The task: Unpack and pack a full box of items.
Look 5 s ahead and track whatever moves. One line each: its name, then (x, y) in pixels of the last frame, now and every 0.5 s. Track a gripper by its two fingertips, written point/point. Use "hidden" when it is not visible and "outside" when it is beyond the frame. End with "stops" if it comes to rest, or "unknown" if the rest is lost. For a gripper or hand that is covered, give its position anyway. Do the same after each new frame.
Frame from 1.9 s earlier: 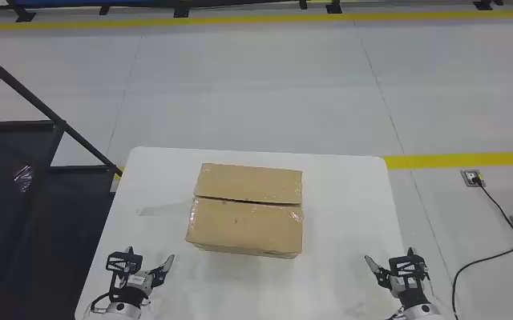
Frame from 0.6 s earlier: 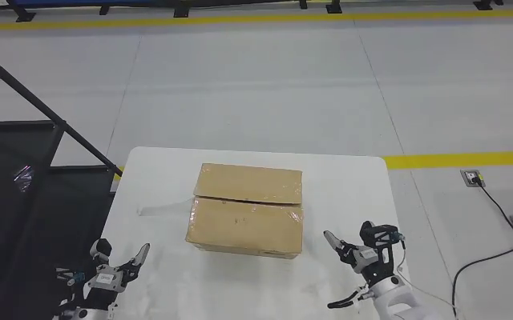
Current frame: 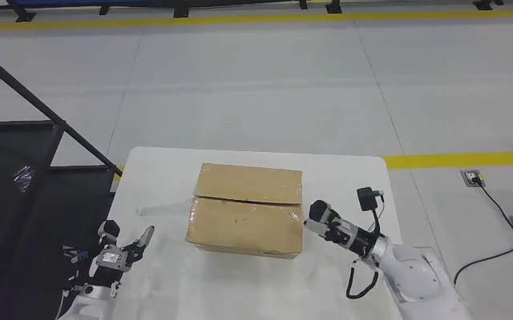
brown cardboard box: (247, 210) (247, 210) (246, 211) (246, 217) (245, 223) (245, 223) (245, 223) (246, 218) stops
robot's left gripper: (106, 222)/(154, 228) (109, 225)/(157, 231) (115, 221)/(163, 230) (139, 227)/(182, 254) (153, 238)/(188, 270) (153, 238)/(188, 270) (153, 238)/(188, 270) (153, 238)/(188, 270) (153, 238)/(188, 270) (153, 238)/(188, 270) (143, 233)/(181, 263)
robot's right gripper: (306, 224)/(313, 206) (298, 220)/(303, 206) (310, 254)/(295, 226) (293, 318)/(291, 272) (284, 295)/(277, 255) (289, 265)/(279, 236) (291, 205)/(283, 217) (281, 166)/(278, 178) (266, 136)/(284, 145) (266, 134)/(283, 147) (240, 181)/(247, 188)

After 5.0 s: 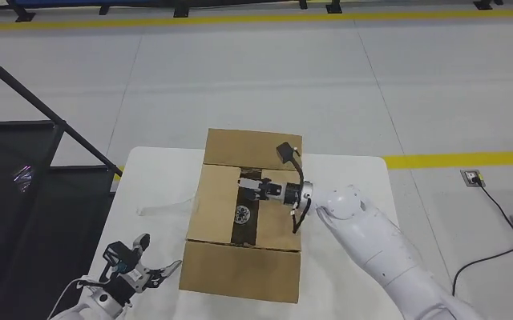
robot's left gripper: (143, 233)/(181, 263) (118, 237)/(160, 266) (123, 242)/(165, 271) (138, 227)/(181, 259) (138, 202)/(184, 224) (109, 209)/(157, 223) (113, 223)/(155, 233) (100, 213)/(146, 227) (147, 201)/(195, 239) (200, 192)/(238, 225) (231, 203)/(261, 223)
robot's right gripper: (240, 181)/(247, 188) (223, 198)/(243, 210) (219, 185)/(229, 203) (191, 185)/(203, 193) (168, 197)/(184, 201) (190, 191)/(191, 187) (270, 223)/(251, 207) (298, 248)/(275, 224) (355, 254)/(321, 217) (380, 261)/(343, 221) (396, 244)/(362, 207)

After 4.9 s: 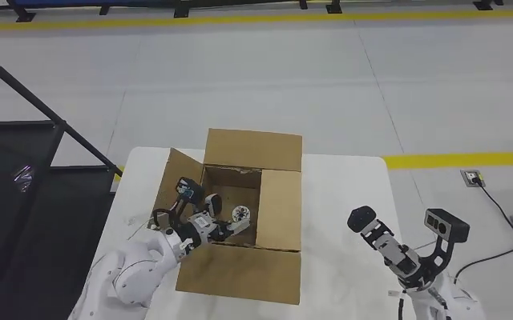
robot's left gripper: (218, 198)/(251, 223) (253, 209)/(275, 211) (266, 202)/(283, 204) (286, 192)/(304, 203) (318, 201)/(344, 211) (320, 201)/(351, 210) (307, 167)/(331, 182) (163, 170)/(161, 193) (115, 219)/(96, 251) (116, 221)/(96, 257) (114, 223)/(92, 258)
robot's right gripper: (387, 248)/(353, 210) (416, 238)/(384, 209) (418, 240)/(386, 210) (452, 246)/(411, 209) (475, 258)/(433, 224) (481, 248)/(435, 219) (457, 238)/(421, 207) (278, 239)/(302, 195) (236, 222)/(269, 186) (251, 216)/(285, 188) (256, 213)/(282, 193)

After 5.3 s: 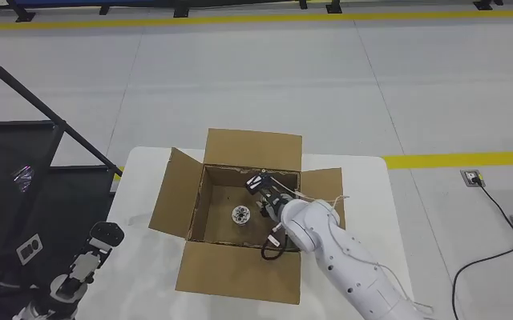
brown cardboard box: (246, 215) (246, 215) (246, 215) (246, 215) (246, 212) (245, 207) stops
round silver metal part: (241, 215) (241, 215) (241, 215) (241, 215) (241, 215) (241, 214) (238, 210) stops
small drink can: (272, 206) (312, 171) (371, 201) (373, 221) (371, 225) stops
robot's left gripper: (114, 223)/(91, 258) (128, 218)/(108, 252) (126, 217)/(103, 251) (126, 217)/(103, 251) (126, 217)/(103, 251) (114, 227)/(90, 255) (110, 240)/(83, 269) (109, 236)/(89, 254) (144, 235)/(137, 232) (173, 234)/(175, 234) (183, 245)/(190, 252)
robot's right gripper: (259, 202)/(268, 194) (304, 173)/(319, 164) (383, 190)/(396, 190) (370, 216)/(382, 215) (357, 204)/(402, 201) (233, 242)/(272, 200) (196, 234)/(234, 204) (179, 215)/(224, 187) (183, 206)/(228, 180) (213, 196)/(256, 180) (216, 190)/(259, 175)

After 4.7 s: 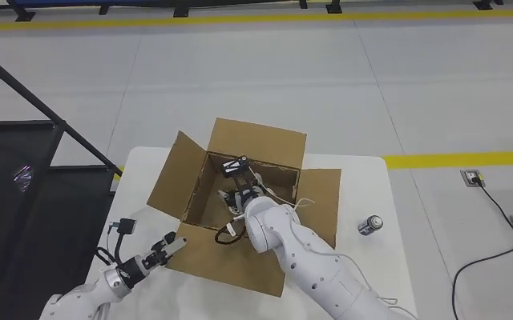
round silver metal part: (236, 206) (237, 207) hidden hidden hidden (264, 190) (378, 210) (378, 254) (370, 256) stops
robot's left gripper: (179, 238)/(184, 240) (186, 247)/(193, 257) (163, 247)/(163, 254) (151, 245)/(148, 254) (152, 242)/(149, 249) (158, 236)/(157, 246) (144, 225)/(139, 239) stops
robot's right gripper: (217, 194)/(260, 178) (218, 201)/(259, 184) (221, 216)/(260, 197) (224, 215)/(256, 202) (210, 199)/(228, 192) (238, 181)/(262, 175) (368, 204)/(392, 210) (367, 250)/(387, 254) (357, 252)/(377, 256) (352, 227)/(397, 237) (297, 193)/(336, 196)

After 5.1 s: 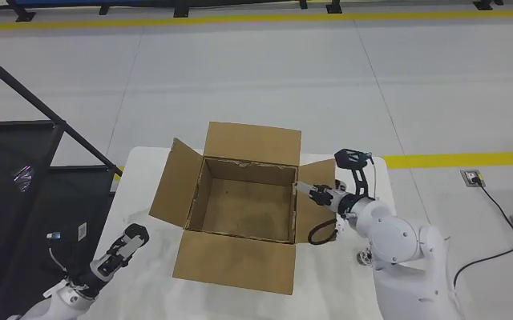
round silver metal part: (368, 257) (368, 257) (368, 257) (368, 257) (368, 257) (368, 257) (368, 257) (315, 225) (262, 193) (239, 200) hidden
robot's left gripper: (143, 228)/(140, 239) (144, 229)/(143, 240) (148, 226)/(147, 237) (140, 221)/(139, 232) (137, 220)/(135, 230) (126, 225)/(113, 236) stops
robot's right gripper: (295, 185)/(334, 188) (297, 173)/(337, 180) (297, 168)/(336, 176) (324, 190)/(367, 188) (324, 204)/(371, 194) (355, 256)/(402, 254) (354, 256)/(389, 255) (378, 222)/(399, 220) (257, 189)/(274, 179) (230, 199)/(244, 189) (225, 211)/(250, 193)

